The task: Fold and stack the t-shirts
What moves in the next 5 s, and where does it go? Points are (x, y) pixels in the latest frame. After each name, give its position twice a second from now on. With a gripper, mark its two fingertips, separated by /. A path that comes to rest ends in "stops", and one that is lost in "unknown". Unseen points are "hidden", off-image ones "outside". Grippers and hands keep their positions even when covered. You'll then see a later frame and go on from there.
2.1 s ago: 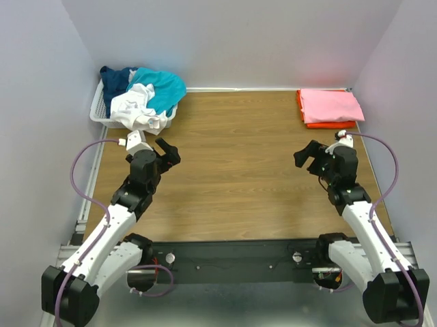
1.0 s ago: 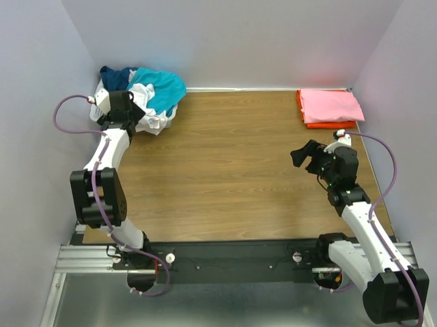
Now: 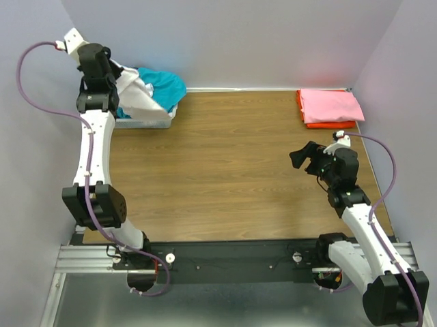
white t-shirt: (135, 94) (128, 78) (218, 95) (247, 138) (255, 155) (255, 155) (256, 154) (253, 151) (245, 149) (236, 149) (234, 159)
robot's left gripper: (108, 63)/(108, 63) (109, 16)/(109, 16) (197, 33)/(197, 33) (239, 113)/(260, 116) (206, 158)/(226, 158) (222, 176)/(235, 177) (234, 179)/(236, 180) (229, 173)/(229, 173) (200, 146)/(200, 146) (163, 120)/(163, 120) (171, 116)/(172, 115)
robot's right gripper: (292, 153)/(311, 158) (292, 153)/(311, 157) (293, 152)/(312, 156) (294, 152)/(313, 157) (289, 156)/(308, 162) (281, 152)/(299, 160) (276, 156)/(292, 162) (283, 159)/(283, 159) (314, 134)/(314, 134) (341, 137)/(341, 137) (336, 136)/(336, 136)

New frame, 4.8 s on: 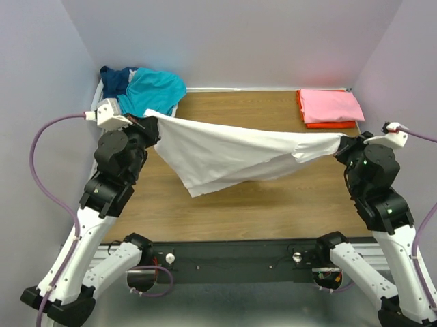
white t-shirt: (229, 151) (242, 172) (242, 172) (242, 172) (242, 172) (242, 172) (242, 172) (242, 172) (250, 173) (253, 164) (249, 144)
robot's left gripper: (155, 116)/(155, 116) (182, 134)/(200, 129) (196, 176)/(216, 174) (204, 193)/(213, 191) (204, 195)/(213, 194) (201, 197)/(210, 196) (204, 195)/(210, 194) (208, 196)/(209, 196) (211, 171)/(211, 171) (178, 97)/(178, 97) (106, 55)/(106, 55)
robot's right gripper: (345, 136)/(345, 136) (316, 149)/(316, 149) (315, 161)/(315, 161) (314, 162)/(314, 162) (314, 162)/(314, 162) (314, 162)/(314, 162) (314, 162)/(314, 162) (314, 163)/(314, 163) (316, 159)/(316, 159) (344, 107)/(344, 107) (406, 60)/(406, 60)

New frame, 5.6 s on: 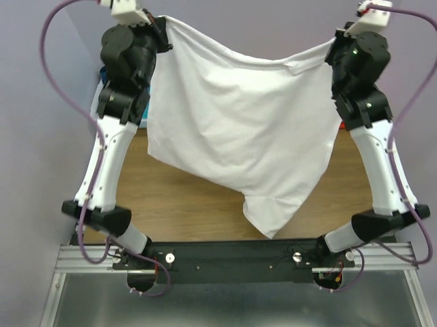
white t-shirt: (244, 119) (254, 57) (252, 117) (242, 148) (241, 146) (241, 144) (242, 142) stops
robot's left gripper: (161, 16)/(161, 16) (157, 18)/(157, 18) (181, 141)/(181, 141) (184, 180)/(184, 180) (173, 178)/(173, 178) (171, 182)/(171, 182) (171, 168)/(171, 168) (170, 164)/(170, 164) (170, 163)/(170, 163) (164, 163)/(173, 158) (160, 159)/(177, 148)
robot's right gripper: (343, 35)/(343, 35) (359, 20)/(359, 20) (317, 138)/(317, 138) (309, 174)/(309, 174) (308, 182)/(308, 182) (309, 172)/(309, 172) (305, 155)/(305, 155) (301, 147)/(301, 147) (298, 143)/(298, 143) (292, 140)/(297, 142) (280, 141)/(301, 150)

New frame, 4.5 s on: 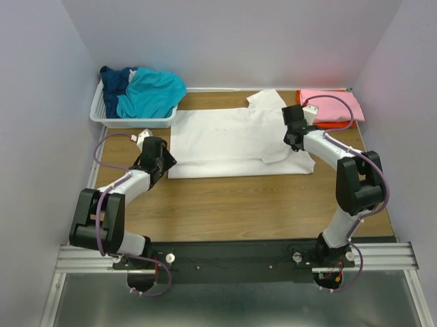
robot's left gripper: (164, 163)/(173, 157) (160, 159)/(177, 148) (180, 169)/(197, 162) (182, 168)/(199, 161) stops
robot's right gripper: (292, 140)/(297, 142) (280, 142)/(301, 150) (262, 153)/(280, 161) (262, 156)/(279, 164) (266, 153)/(278, 159) (272, 153)/(273, 153) (269, 144)/(269, 144) (261, 132)/(276, 137) (262, 146)/(281, 152) (259, 150)/(277, 157) (257, 143)/(274, 150)

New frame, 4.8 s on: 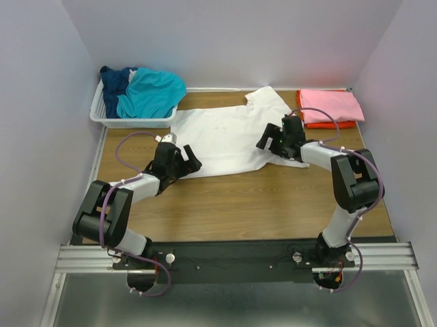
white t-shirt: (240, 137) (238, 136) (237, 137) (238, 139) (239, 141) (242, 147) (243, 154) (244, 162) (243, 163) (243, 171) (244, 177)
robot's left gripper: (183, 170)/(201, 164) (183, 171)/(200, 166) (181, 173)/(199, 168) (179, 173)/(197, 167) (182, 166)/(200, 160) (183, 180)/(200, 174) (179, 181)/(197, 175) (185, 174)/(203, 168) (186, 179)/(203, 173) (185, 188)/(202, 182) (181, 191)/(199, 183)
robot's right gripper: (257, 145)/(275, 152) (256, 141)/(273, 148) (251, 122)/(268, 128) (265, 132)/(285, 138) (269, 152)/(289, 156) (277, 174)/(296, 181) (277, 174)/(296, 182) (256, 171)/(273, 178) (247, 166)/(264, 173) (247, 177)/(263, 184) (254, 178)/(271, 184)

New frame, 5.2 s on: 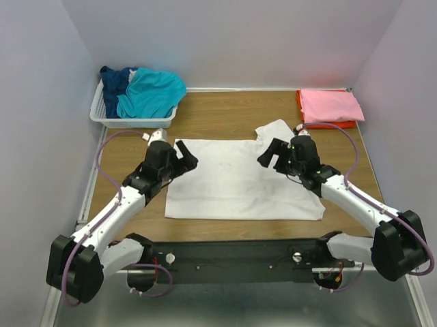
robot's left gripper: (177, 167)/(196, 159) (168, 144)/(185, 136) (169, 139)/(180, 134) (172, 142)/(177, 140) (172, 142)/(177, 140) (175, 141)/(175, 141) (178, 140)/(178, 140) (178, 141)/(178, 141) (178, 139)/(178, 139) (180, 139)/(180, 139) (178, 153)/(178, 153)
robot's right gripper: (259, 159)/(277, 165) (271, 135)/(290, 142) (274, 136)/(294, 143) (273, 138)/(293, 145) (273, 139)/(293, 146) (272, 140)/(292, 147) (271, 114)/(290, 120) (272, 118)/(289, 122) (281, 120)/(281, 120) (288, 121)/(288, 121) (300, 139)/(300, 139)

